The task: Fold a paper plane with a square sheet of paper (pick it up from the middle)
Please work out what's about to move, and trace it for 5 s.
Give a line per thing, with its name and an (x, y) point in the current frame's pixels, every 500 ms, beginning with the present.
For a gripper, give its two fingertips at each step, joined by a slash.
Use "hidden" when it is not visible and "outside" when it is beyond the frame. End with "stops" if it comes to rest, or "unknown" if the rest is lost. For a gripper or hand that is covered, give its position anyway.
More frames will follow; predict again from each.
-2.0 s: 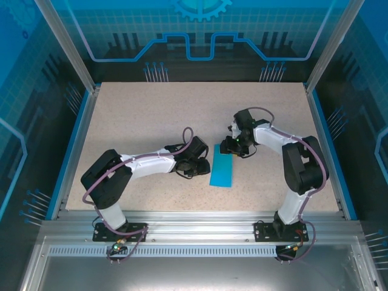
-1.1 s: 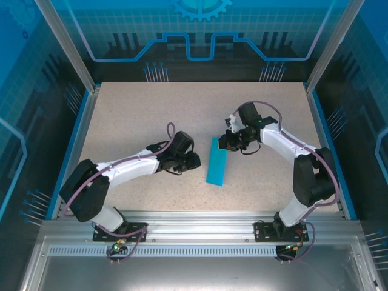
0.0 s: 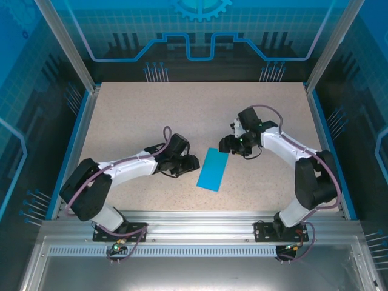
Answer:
robot's left gripper: (188, 170)/(197, 167) (189, 174)/(198, 170) (191, 173)/(200, 170) (194, 173)/(203, 170) (194, 173)/(203, 170) (195, 173)/(203, 170) (197, 175)/(205, 173) (201, 174)/(205, 173) (205, 170)/(206, 170) stops
robot's right gripper: (221, 151)/(232, 153) (216, 164)/(226, 167) (214, 167)/(224, 170) (215, 167)/(224, 170) (216, 167)/(224, 170) (216, 170)/(225, 173) (217, 170)/(225, 173) (218, 170)/(227, 173) (225, 167)/(235, 170) (228, 167)/(238, 170) (225, 171)/(235, 169)

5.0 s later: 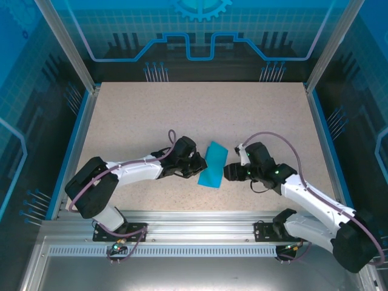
robot's left gripper: (204, 168)/(206, 167) (204, 168)/(206, 167) (204, 168)/(206, 167) (204, 168)/(206, 167) (205, 167)/(207, 166) (206, 167)/(207, 166) (206, 167)/(208, 165) (198, 167)/(205, 163) (199, 169)/(206, 166) (204, 170)/(211, 167) (209, 169)/(215, 167)
robot's right gripper: (225, 171)/(235, 169) (208, 183)/(217, 176) (205, 179)/(213, 173) (212, 175)/(214, 174) (204, 179)/(214, 172) (208, 176)/(215, 172) (213, 174)/(215, 173) (217, 171)/(217, 171) (221, 174)/(221, 174) (220, 170)/(220, 170) (221, 169)/(221, 169)

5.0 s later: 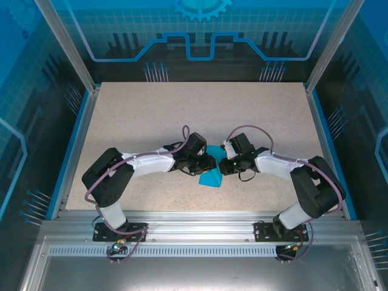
robot's right gripper: (221, 169)/(221, 169) (221, 170)/(222, 170) (221, 170)/(222, 170) (221, 170)/(222, 170) (221, 170)/(223, 170) (223, 165)/(226, 165) (218, 178)/(219, 178) (219, 180)/(220, 180) (220, 182)/(222, 182) (222, 183)/(224, 183) (218, 182)/(220, 182)

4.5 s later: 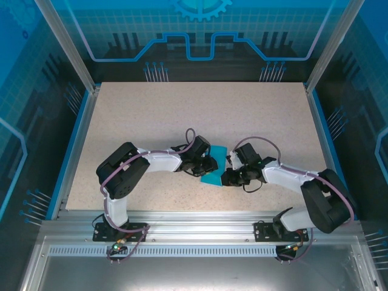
robot's left gripper: (211, 171)/(216, 169) (211, 171)/(216, 169) (211, 171)/(216, 169) (212, 171)/(216, 169) (212, 171)/(215, 170) (208, 168)/(211, 167) (199, 156)/(203, 154) (213, 170)/(217, 169) (214, 175)/(217, 174) stops

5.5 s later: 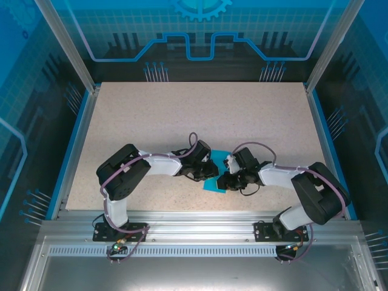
robot's left gripper: (214, 176)/(217, 175) (214, 176)/(216, 175) (214, 176)/(217, 175) (213, 175)/(216, 174) (214, 175)/(216, 174) (214, 175)/(217, 174) (214, 174)/(218, 173) (222, 178)/(225, 177) (220, 182)/(223, 180) (215, 179)/(218, 177) (204, 170)/(208, 168)
robot's right gripper: (217, 187)/(220, 188) (223, 193)/(226, 193) (221, 184)/(222, 184) (215, 183)/(215, 183) (217, 184)/(218, 184) (224, 187)/(225, 187) stops

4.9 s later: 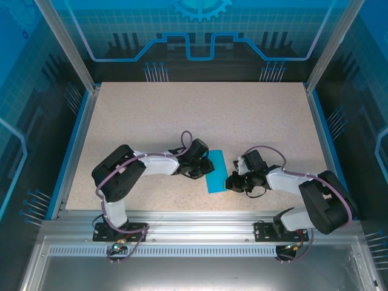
blue folded paper: (215, 172) (216, 172) (216, 172) (216, 172) (217, 171) (218, 169) (223, 155) (223, 147) (209, 163) (206, 164) (206, 164)
robot's left gripper: (207, 172)/(211, 170) (202, 164)/(206, 162) (212, 174)/(216, 173) (212, 177)/(215, 176) (212, 177)/(215, 176) (211, 177)/(215, 176) (200, 161)/(205, 159) (162, 161)/(168, 157) (139, 168)/(145, 162) (178, 168)/(186, 165) (199, 162)/(204, 160)
robot's right gripper: (226, 187)/(226, 187) (225, 185)/(229, 186) (227, 180)/(235, 182) (225, 181)/(232, 183) (224, 181)/(229, 183) (225, 181)/(227, 182) (235, 164)/(235, 164) (229, 163)/(230, 162) (192, 180)/(198, 175) (220, 162)/(229, 162) (214, 166)/(222, 167)

